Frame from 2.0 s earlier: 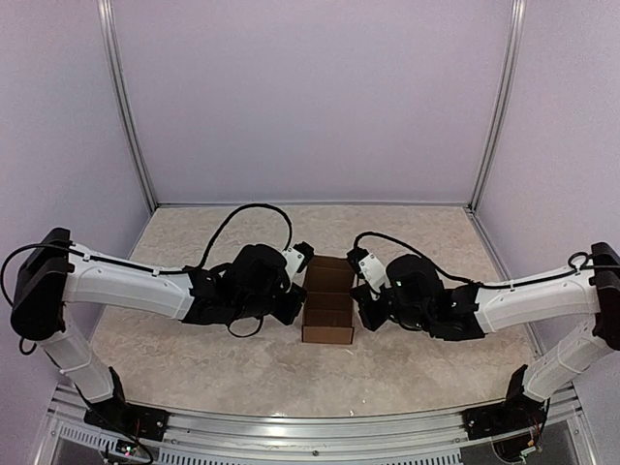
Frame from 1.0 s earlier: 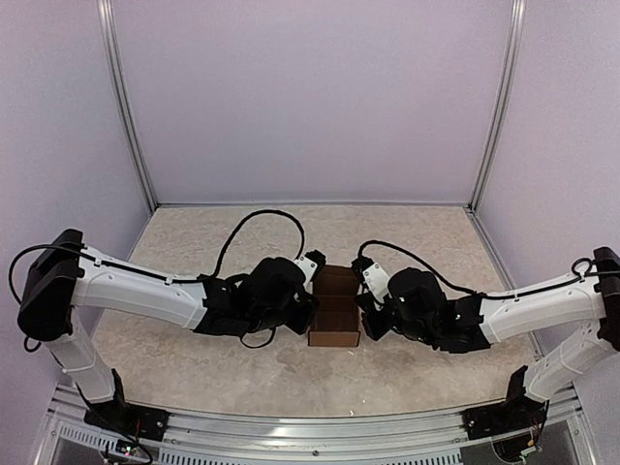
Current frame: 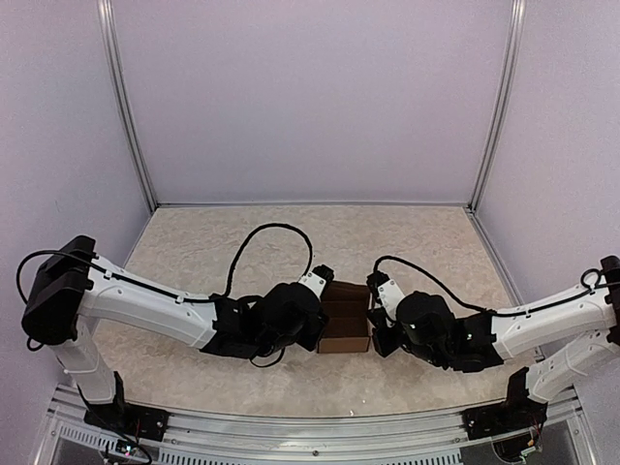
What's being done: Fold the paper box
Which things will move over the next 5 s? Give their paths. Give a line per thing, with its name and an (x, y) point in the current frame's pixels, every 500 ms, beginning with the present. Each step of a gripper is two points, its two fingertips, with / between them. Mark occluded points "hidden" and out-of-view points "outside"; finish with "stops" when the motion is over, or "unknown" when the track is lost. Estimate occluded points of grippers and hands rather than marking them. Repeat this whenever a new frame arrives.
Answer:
brown cardboard box: (344, 318) (347, 322) (348, 324) (350, 324) (349, 319) (344, 310) (339, 300) (334, 291) (330, 289) (330, 294) (325, 293)
robot's left gripper: (320, 313)/(320, 313) (321, 319)/(321, 319) (323, 323)/(323, 323) (324, 323)/(325, 323) (323, 319)/(323, 319) (320, 313)/(320, 313) (313, 300)/(313, 300) (304, 286)/(304, 287) (304, 288)/(305, 288) (308, 295)/(309, 295) (303, 296)/(318, 304)
robot's right gripper: (367, 315)/(368, 315) (371, 321)/(372, 321) (376, 324)/(385, 319) (382, 320)/(395, 311) (387, 353)/(397, 347) (368, 351)/(378, 348) (362, 329)/(370, 329) (358, 321)/(367, 321) (366, 303)/(375, 301) (355, 254)/(366, 250) (336, 256)/(348, 252)

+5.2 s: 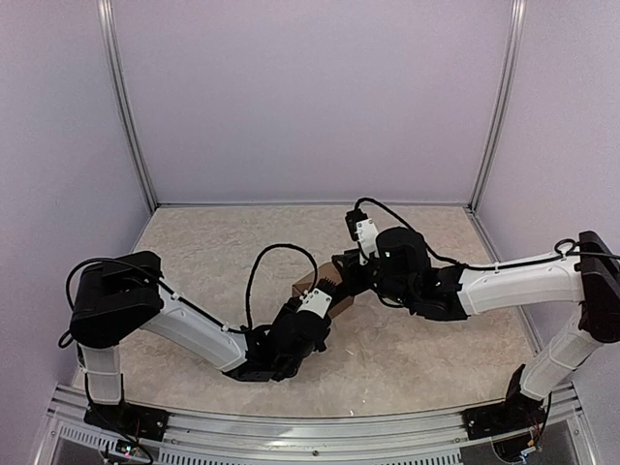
robot's left gripper: (303, 298)/(322, 309) (300, 296)/(328, 314) (305, 308)/(329, 331) (274, 275)/(298, 286) (276, 275)/(300, 276) (281, 287)/(301, 278) (283, 293)/(301, 281) (283, 297)/(300, 284) (286, 295)/(301, 280) (285, 287)/(299, 272) (286, 280)/(299, 265)
robot's right gripper: (334, 259)/(346, 254) (334, 267)/(345, 263) (330, 268)/(341, 264) (328, 271)/(338, 266) (329, 271)/(337, 267) (328, 271)/(338, 266) (347, 245)/(362, 237) (388, 267)/(388, 267) (361, 285)/(361, 284) (353, 283)/(353, 283) (349, 302)/(350, 302)

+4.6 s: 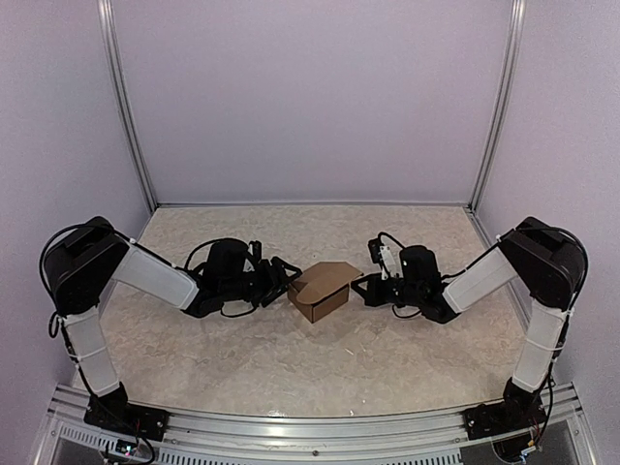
robot's left gripper: (285, 287)/(299, 272) (283, 281)/(297, 266) (267, 289)/(283, 276) (275, 276)/(291, 265) (286, 272)/(301, 258) (294, 280)/(306, 265) (298, 283)/(309, 271) (299, 283)/(308, 273) (295, 285)/(303, 275) stops
robot's right gripper: (352, 285)/(352, 285) (350, 300)/(350, 300) (370, 279)/(377, 277) (370, 239)/(387, 235) (350, 249)/(369, 246) (339, 257)/(358, 256) (330, 260)/(345, 261) (327, 262)/(337, 263) (325, 264)/(335, 266) stops

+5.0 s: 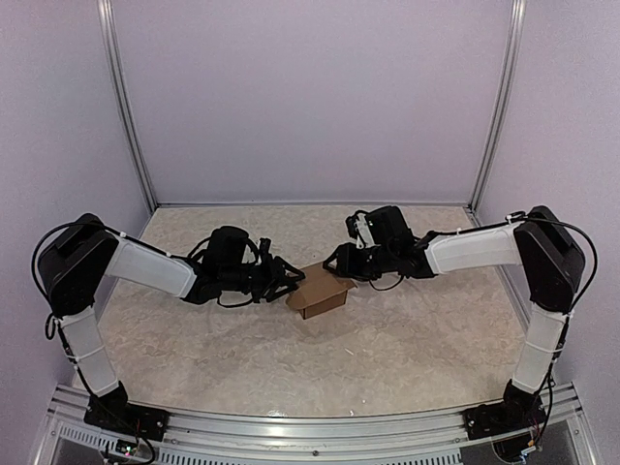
brown cardboard box: (320, 290) (318, 293) (321, 295) (327, 295) (328, 296) (328, 301) stops
robot's left gripper: (295, 286)/(303, 276) (295, 287)/(304, 277) (295, 289)/(304, 281) (286, 293)/(297, 286) (294, 275)/(306, 270) (296, 296)/(309, 292) (299, 296)/(311, 293) (290, 301)/(307, 297) (284, 299)/(301, 292) (288, 298)/(305, 288) (289, 308)/(306, 297)
robot's right gripper: (324, 267)/(336, 270) (326, 277)/(336, 281) (332, 280)/(341, 283) (338, 278)/(351, 280) (346, 276)/(359, 277) (346, 287)/(357, 288) (345, 288)/(355, 288) (343, 286)/(354, 286) (345, 280)/(358, 280) (347, 281)/(357, 280) (347, 283)/(354, 283)

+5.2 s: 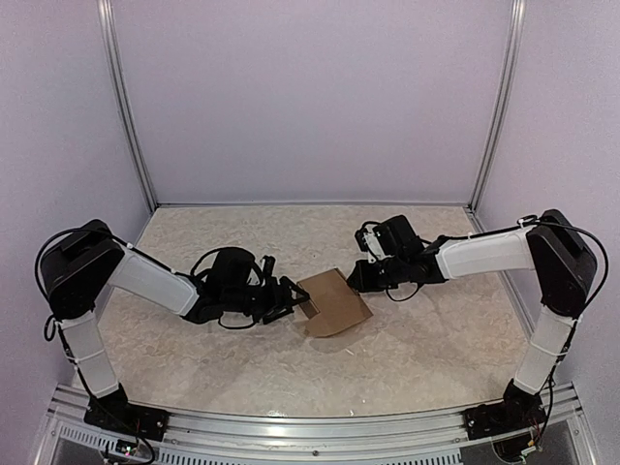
brown cardboard box: (332, 303) (333, 294) (334, 293) (335, 293) (333, 295) (328, 296) (321, 281) (318, 271) (317, 268) (310, 273) (309, 270)
robot's left gripper: (292, 309)/(308, 297) (302, 306)/(318, 285) (309, 293)/(325, 270) (309, 295)/(324, 276) (310, 294)/(322, 279) (302, 295)/(313, 280) (297, 277)/(300, 263) (298, 264)/(294, 251) (296, 262)/(292, 250) (296, 265)/(294, 254) (282, 261)/(279, 255)
robot's right gripper: (349, 282)/(353, 282) (354, 281)/(355, 281) (356, 283)/(356, 283) (356, 283)/(357, 283) (356, 283)/(360, 283) (356, 263)/(375, 264) (347, 265)/(362, 272) (343, 250)/(345, 261) (341, 248)/(341, 258) (335, 251)/(335, 259) (335, 246)/(336, 252)

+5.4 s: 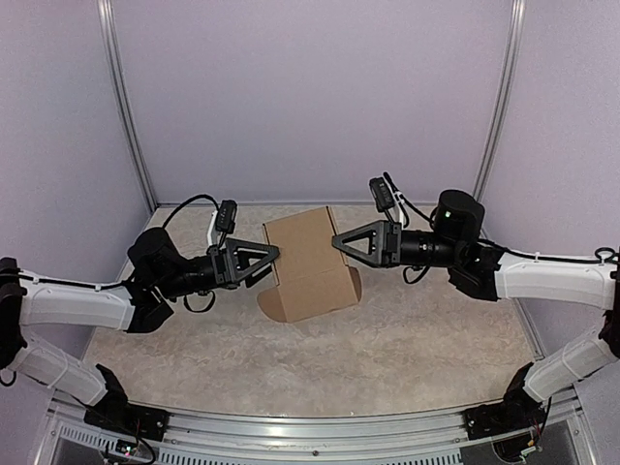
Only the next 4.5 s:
brown cardboard box: (309, 265) (307, 267) (306, 266) (303, 262) (309, 276) (301, 294) (290, 316) (280, 339) (276, 348) (276, 357)
robot's left gripper: (280, 260)/(277, 251) (283, 260)/(280, 252) (282, 257)/(279, 250) (280, 255)/(275, 245) (289, 280)/(284, 261) (290, 306)/(286, 283) (276, 323)/(269, 299) (276, 336)/(266, 314) (272, 336)/(260, 319) (271, 341)/(261, 326)
robot's right gripper: (334, 242)/(335, 246) (331, 245)/(333, 247) (331, 244)/(333, 247) (341, 241)/(351, 235) (350, 258)/(367, 232) (357, 327)/(364, 268) (339, 351)/(341, 296) (325, 350)/(322, 312) (320, 346)/(316, 317) (311, 352)/(306, 332)

